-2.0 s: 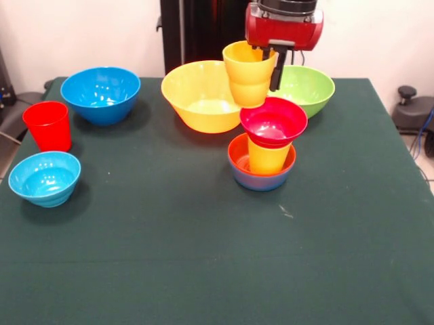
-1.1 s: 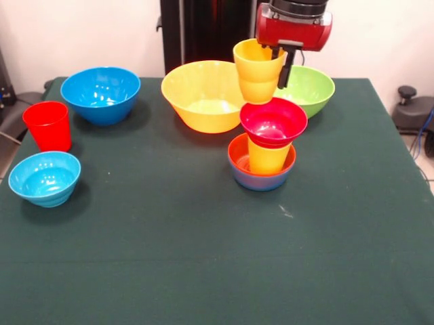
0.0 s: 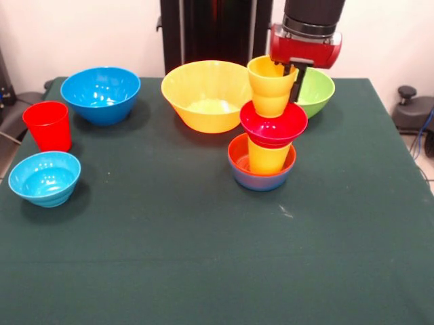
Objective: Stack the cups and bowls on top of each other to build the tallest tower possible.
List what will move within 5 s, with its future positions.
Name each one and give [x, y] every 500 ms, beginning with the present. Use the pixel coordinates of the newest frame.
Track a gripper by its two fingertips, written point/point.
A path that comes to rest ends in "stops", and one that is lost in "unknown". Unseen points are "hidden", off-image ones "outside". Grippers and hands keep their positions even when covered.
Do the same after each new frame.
ribbed yellow cup: [272, 85] [269, 85] [266, 89] [270, 99] [267, 100] [266, 104] [267, 111] [267, 113] [275, 114] [279, 115] [278, 116]
small pink bowl: [273, 122] [273, 123] [273, 125] [270, 116] [267, 117] [267, 121] [269, 125] [270, 126] [277, 127] stops
gripper: [290, 102]/[290, 102] [285, 101]/[285, 101] [283, 105]/[283, 105] [287, 117]/[287, 117] [284, 117]/[284, 117] [283, 121]/[283, 121] [285, 131]/[285, 131] [285, 132]/[285, 132] [286, 132]/[283, 131] [297, 134]/[273, 129] [297, 134]/[273, 129]

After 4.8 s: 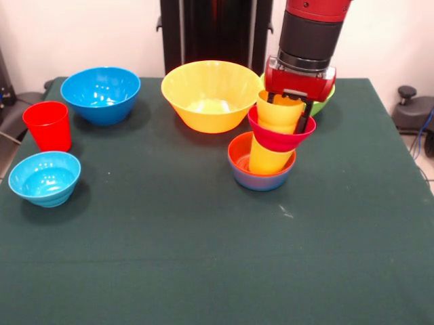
ribbed yellow cup: [279, 116] [278, 115] [267, 117] [234, 135] [184, 171] [143, 195] [134, 175] [131, 163] [130, 165] stops
small pink bowl: [281, 128] [279, 127] [269, 128] [247, 137] [208, 133] [172, 125] [153, 130] stops
smooth yellow cup: [271, 153] [270, 153] [267, 153] [266, 152] [263, 152] stops
gripper: [297, 134]/[273, 129] [297, 134]/[273, 129] [292, 131]/[267, 125] [270, 122]/[244, 116] [267, 122]/[241, 115] [299, 119]/[273, 114] [308, 121]/[282, 115] [302, 127]/[276, 121] [293, 132]/[267, 126] [283, 135]/[257, 128] [255, 141]/[230, 134]

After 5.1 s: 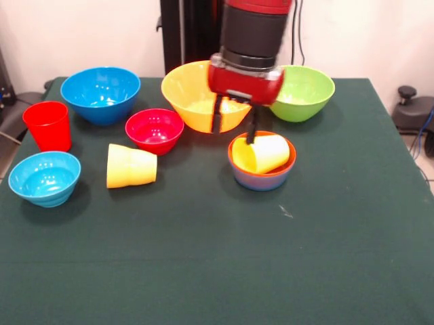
gripper: [246, 142]/[221, 135] [192, 142]/[169, 134] [150, 141]/[128, 133] [114, 150]/[91, 142] [100, 171]/[76, 163] [106, 185]/[83, 179] [104, 190]/[82, 184] [94, 179]/[71, 172] [79, 162]/[54, 156] [76, 166]/[51, 160] [85, 175]/[61, 170]

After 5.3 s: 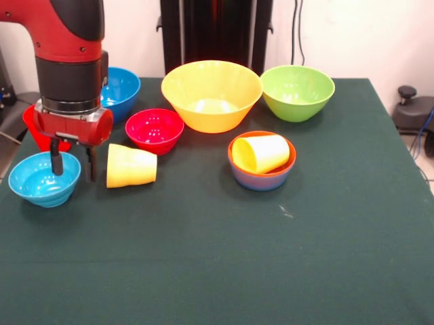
ribbed yellow cup: [130, 167] [130, 167] [130, 167] [130, 167] [130, 170] [130, 176] stops
light blue ribbed bowl: [45, 179] [45, 179] [45, 179] [53, 175] [55, 172] [45, 172] [33, 174] [30, 176] [26, 162] [30, 134] [66, 113]
gripper: [90, 180]/[66, 174] [94, 182]/[70, 177] [93, 182]/[70, 177] [100, 185]/[79, 181] [92, 194]/[70, 189] [84, 198]/[65, 193] [70, 197]/[60, 195] [68, 197]/[59, 194] [49, 183]/[49, 183] [54, 137]/[54, 137] [85, 116]/[85, 116]

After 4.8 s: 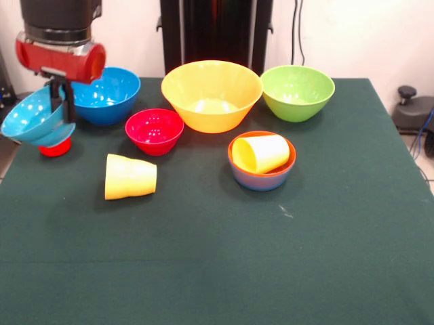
smooth yellow cup: [261, 154] [261, 154] [261, 154] [261, 154] [261, 154] [265, 153] [264, 152] [275, 152] [288, 155] stops
small orange bowl: [262, 158] [262, 158] [262, 158] [262, 158] [262, 158] [264, 157] [264, 157] [274, 158] [285, 161] stops
small periwinkle bowl: [261, 165] [261, 165] [261, 165] [261, 165] [261, 165] [264, 164] [264, 164] [273, 165] [285, 168] stops
light blue ribbed bowl: [39, 116] [106, 108] [196, 107] [245, 105] [242, 113] [222, 124] [212, 127] [224, 125] [238, 123] [241, 123] [231, 103]
gripper: [68, 120]/[68, 120] [147, 111]/[147, 111] [251, 107]/[251, 107] [289, 108]/[289, 108] [273, 119]/[273, 119] [253, 129]/[253, 129] [238, 135]/[238, 135] [251, 134]/[251, 134] [265, 132]/[265, 132] [267, 132]/[267, 132] [257, 114]/[257, 114]

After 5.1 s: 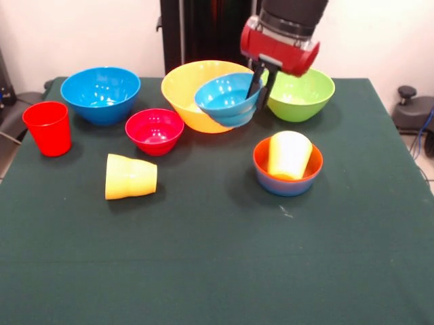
light blue ribbed bowl: [229, 99] [239, 93] [253, 102] [255, 115] [252, 127] [261, 129] [270, 129] [270, 133] [271, 134] [279, 133] [292, 133]
gripper: [256, 109]/[256, 109] [266, 97]/[266, 97] [288, 108]/[288, 108] [284, 121]/[284, 121] [275, 139]/[275, 139] [290, 138]/[290, 138] [300, 137]/[300, 137] [298, 143]/[298, 143] [294, 146]/[294, 146] [306, 144]/[306, 144] [322, 143]/[322, 143]

